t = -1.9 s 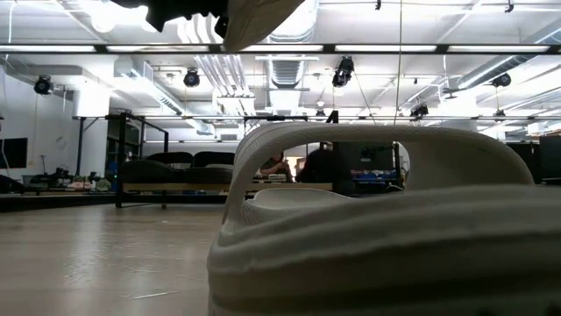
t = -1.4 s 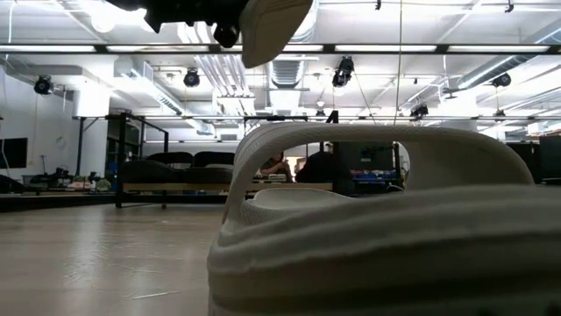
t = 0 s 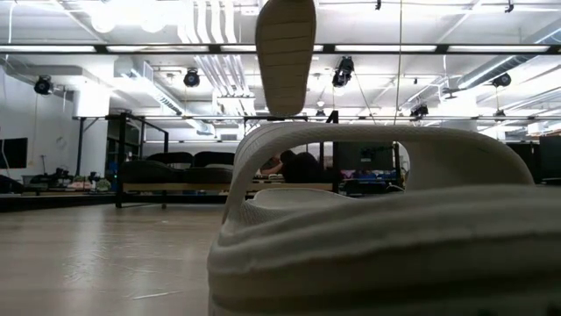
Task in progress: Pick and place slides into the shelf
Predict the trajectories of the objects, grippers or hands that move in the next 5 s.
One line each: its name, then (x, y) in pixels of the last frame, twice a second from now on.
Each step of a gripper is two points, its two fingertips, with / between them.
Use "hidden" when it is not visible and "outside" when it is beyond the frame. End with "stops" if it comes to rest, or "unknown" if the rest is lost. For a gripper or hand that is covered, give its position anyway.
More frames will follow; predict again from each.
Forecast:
white slide sandal: (286, 54) (278, 82) (270, 111) (265, 129) (264, 139) (264, 150) (265, 160) (264, 165) stops
robot's right gripper: outside (273, 20)/(273, 19) (266, 68)/(266, 68) (266, 90)/(266, 90) (266, 97)/(267, 97) (265, 120)/(265, 120) (263, 151)/(263, 150) (263, 158)/(263, 158) (263, 160)/(263, 156) (260, 146)/(260, 142) (262, 58)/(264, 58)

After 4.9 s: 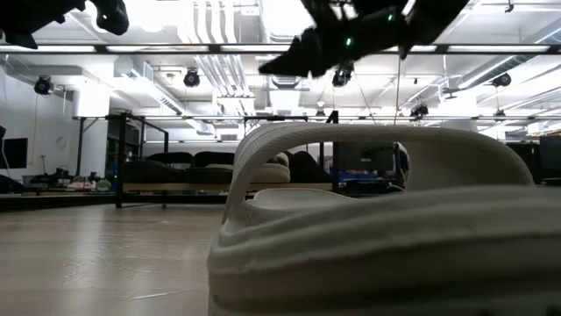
white slide sandal: (390, 228) (390, 228) (390, 228) (390, 228) (390, 228) (390, 228) (390, 228) (390, 228) (382, 231) (375, 226) (325, 133)
robot's right gripper: (260, 70)/(261, 69) (273, 58)/(274, 59) (290, 32)/(286, 38) (346, 36)/(335, 48) (366, 19)/(339, 57) (377, 45)/(344, 95) (385, 91)/(354, 136) (413, 124)/(373, 171) (414, 137)/(375, 181) (420, 150)/(419, 151) (388, 80)/(388, 80)

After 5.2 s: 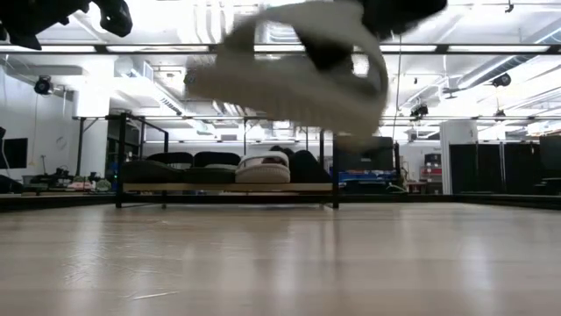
white slide sandal: (294, 75) (280, 7) (273, 38) (270, 15) (276, 33) (284, 27) (286, 10) (288, 13) (292, 16) (294, 11) (295, 8)
robot's left gripper: outside outside outside outside outside outside outside outside/(257, 10) outside/(255, 13) (252, 1)/(253, 27) (253, 14)/(254, 25)
robot's right gripper: (363, 27)/(362, 28) outside (311, 20)/(311, 20) outside (305, 16)/(305, 16) (309, 9)/(309, 9) outside outside outside outside outside

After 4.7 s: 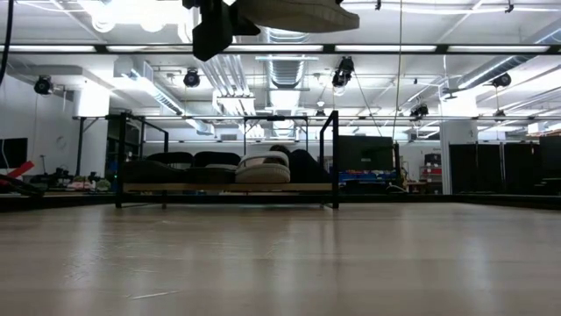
white slide sandal: (295, 7) (296, 9) (291, 11) (287, 15) (283, 20) (277, 22) (275, 20) (276, 18) stops
robot's left gripper: (252, 5)/(254, 30) (254, 19)/(255, 21) (251, 15)/(251, 18) (249, 17)/(249, 19) (247, 26)/(247, 28) (234, 26)/(235, 28) (234, 24)/(235, 26) stops
robot's right gripper: outside outside outside outside/(303, 5) outside outside outside outside outside outside (267, 12)/outside

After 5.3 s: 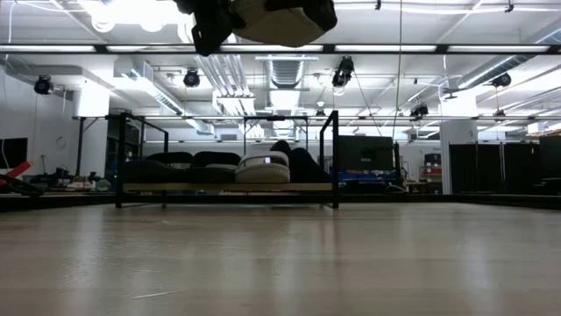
white slide sandal: (279, 13) (280, 15) (280, 18) (282, 23) (287, 24) (289, 20) (292, 15) (294, 11) (295, 4) (293, 3) (293, 8)
robot's left gripper: (238, 19)/(239, 21) (239, 17)/(239, 19) (236, 16)/(238, 21) (225, 14)/(230, 27) (211, 1)/(221, 19) outside outside outside outside outside outside
robot's right gripper: (266, 8)/outside (268, 11)/(268, 8) (268, 13)/(267, 10) (271, 11)/(271, 8) (285, 4)/(285, 2) outside outside outside outside outside outside

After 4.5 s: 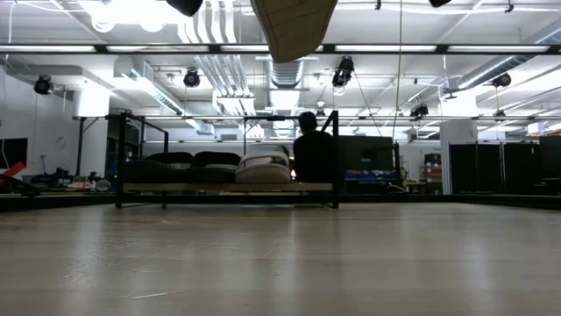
white slide sandal: (293, 3) (293, 8) (293, 14) (290, 16) (285, 15) (284, 10) (278, 20) (281, 45) (290, 85) (292, 123) (309, 140)
robot's left gripper: outside outside outside outside outside outside outside (265, 23)/(266, 25) (276, 68)/(276, 71) (281, 110)/(281, 112) (297, 129)/(296, 131)

